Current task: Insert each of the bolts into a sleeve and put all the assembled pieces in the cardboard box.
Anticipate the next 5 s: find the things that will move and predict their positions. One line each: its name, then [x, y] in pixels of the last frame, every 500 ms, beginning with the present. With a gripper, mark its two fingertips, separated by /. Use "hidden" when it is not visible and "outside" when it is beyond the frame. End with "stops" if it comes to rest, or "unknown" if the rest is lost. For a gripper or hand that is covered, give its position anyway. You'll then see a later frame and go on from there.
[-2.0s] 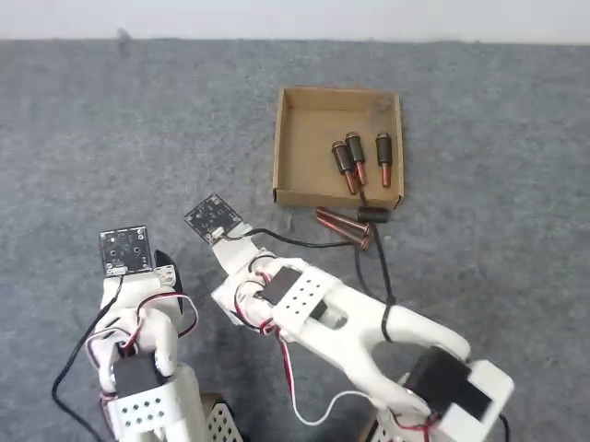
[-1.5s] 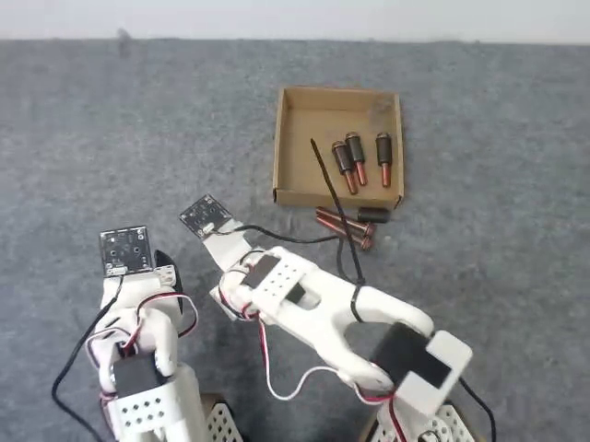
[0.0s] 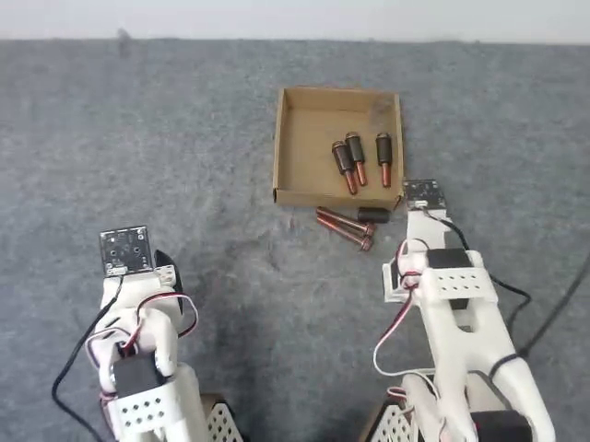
black sleeve: hidden hidden hidden [408, 296] [421, 290] [431, 287] [431, 288] [431, 288] [433, 287] [452, 282] [457, 281]
left gripper: [144, 252]/[156, 250] [144, 252]/[156, 250] [144, 252]/[156, 250] [144, 252]/[156, 250] [153, 251]/[166, 249] [146, 238]/[164, 236] [157, 207]/[178, 209] [252, 203]/[260, 221] [297, 224]/[297, 248] [325, 220]/[323, 244] [346, 218]/[341, 239]
right gripper: [402, 287]/[419, 286] [401, 289]/[418, 288] [400, 291]/[417, 289] [400, 293]/[417, 291] [413, 287]/[429, 288] [422, 284]/[439, 287] [423, 285]/[440, 287] [423, 285]/[440, 287] [425, 283]/[441, 286] [444, 278]/[461, 282] [449, 277]/[466, 281]

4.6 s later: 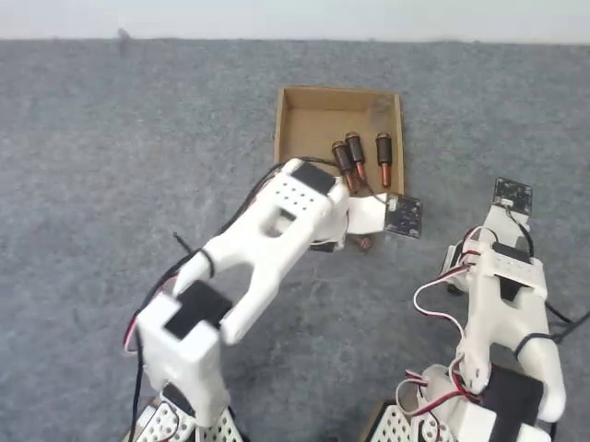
cardboard box: [338, 147] [338, 147] [339, 146] [339, 146] [339, 146] [337, 134] stops
copper bolt in black sleeve: [345, 166] [345, 166] [346, 164] [346, 164] [346, 164] [343, 153] stops
copper bolt in black sleeve: [357, 157] [357, 157] [357, 155] [357, 155] [357, 155] [355, 145] stops
copper bolt in black sleeve: [384, 158] [384, 158] [384, 156] [384, 156] [384, 156] [382, 149] stops
copper bolt: [346, 234] [346, 234] hidden hidden hidden hidden [313, 245] [290, 243] [251, 239] [213, 236] [214, 236]
left gripper: [331, 218]/[328, 241] [349, 217]/[345, 239] [356, 216]/[349, 237] [359, 224]/[353, 242] [352, 223]/[352, 233] [328, 212]/[334, 219] [317, 220]/[325, 227] [290, 228]/[299, 233] [249, 227]/[259, 229] [207, 226]/[218, 226] [208, 225]/[219, 225]

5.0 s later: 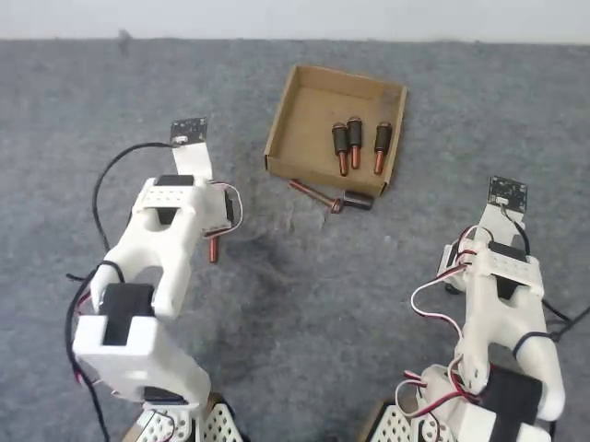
copper bolt: [214, 236] [214, 235] [215, 234] [211, 238] [207, 243] [200, 250] [192, 257] [190, 253] stops
black sleeve: [455, 280] [455, 280] [455, 280] hidden hidden hidden hidden [413, 132] [413, 143] [368, 194] [330, 214]
left gripper: [208, 225]/[219, 225] [209, 224]/[220, 224] [210, 223]/[221, 224] [206, 227]/[217, 227] [201, 231]/[212, 231] [194, 237]/[205, 237] [184, 244]/[195, 242] [182, 240]/[193, 239] stops
right gripper: [447, 276]/[464, 280] [447, 276]/[464, 280] [447, 276]/[464, 280] [450, 270]/[466, 274] [453, 263]/[469, 267] [454, 244]/[471, 248] [438, 183]/[456, 186] [403, 126]/[424, 127] [402, 138]/[424, 137] [357, 192]/[379, 188] [319, 212]/[340, 206]

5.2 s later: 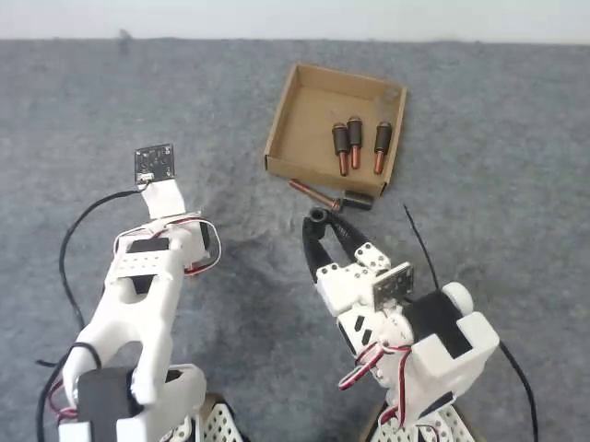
copper bolt: [189, 249] hidden hidden [293, 157] [306, 175] [305, 180] [304, 192] [303, 206] [303, 221] [308, 222] [316, 224]
black sleeve: [317, 220] [310, 228] [311, 230] [312, 231] [312, 231] [312, 231] [312, 231] [312, 231] hidden [313, 227] [316, 228]
left gripper: [181, 237]/[192, 235] [195, 207]/[206, 207] [240, 175]/[252, 175] [285, 153]/[297, 153] [299, 170]/[311, 172] [298, 174]/[311, 177] [297, 187]/[311, 189] [296, 201]/[310, 203] [296, 218]/[311, 221] [296, 217]/[313, 223] [302, 219]/[319, 226]
right gripper: [307, 219]/[327, 212] [300, 227]/[320, 219] [301, 229]/[321, 221] [301, 230]/[322, 223] [301, 230]/[322, 223] [301, 230]/[322, 223] [301, 230]/[321, 223] [300, 231]/[320, 224] [298, 232]/[318, 225] [301, 230]/[321, 224] [306, 227]/[327, 221]

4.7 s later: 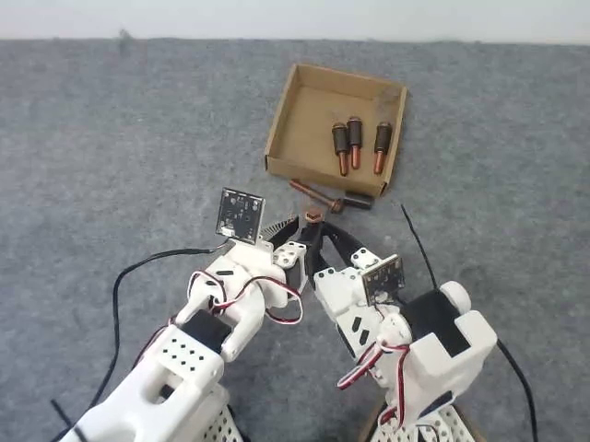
copper bolt: [313, 223] [319, 225] [321, 227] [320, 227] [320, 227] [320, 227] [349, 196] [347, 148] [351, 121] [358, 128] [362, 141]
black sleeve: [313, 227] [318, 229] [320, 230] [319, 230] [319, 229] [319, 229] [348, 199] [347, 148] [351, 117] hidden hidden
left gripper: [298, 215]/[316, 224] [306, 222]/[322, 227] [293, 222]/[310, 224] [266, 216]/[286, 217] [239, 211]/[262, 210] [195, 237]/[206, 235] [172, 255]/[179, 254] [169, 257]/[176, 256] [163, 258]/[170, 257] stops
right gripper: [304, 227]/[324, 222] [308, 227]/[330, 221] [310, 227]/[332, 220] [309, 227]/[332, 220] [309, 227]/[332, 219] [309, 227]/[332, 219] [338, 195]/[361, 190] [336, 141]/[358, 132] [340, 114]/[361, 107] [348, 122]/[366, 117] [354, 135]/[373, 131]

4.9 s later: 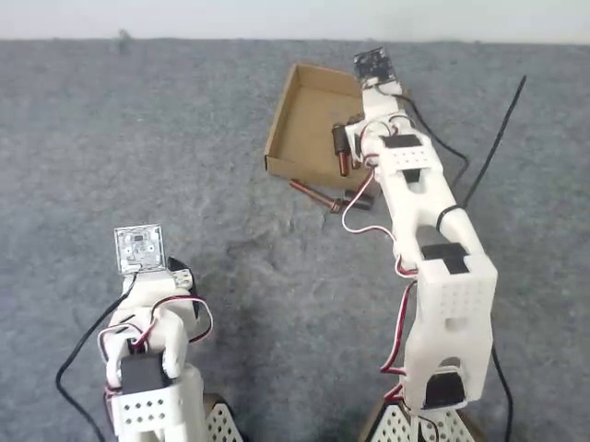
copper bolt in black sleeve: [342, 148] [329, 148] [328, 148] [328, 148] [328, 148] [328, 148] [328, 148] [328, 147] [328, 144] stops
copper bolt in black sleeve: [355, 142] [342, 142] [341, 142] hidden [341, 142] [341, 142] [341, 142] [341, 140] stops
right gripper: [353, 134]/[371, 131] [357, 135]/[380, 131] [361, 137]/[383, 133] [346, 188]/[367, 180] [346, 230]/[363, 214] [347, 237]/[358, 215] [352, 224]/[358, 201] [354, 216]/[360, 195] [355, 211]/[360, 193] [361, 209]/[366, 194] [391, 220]/[400, 209]

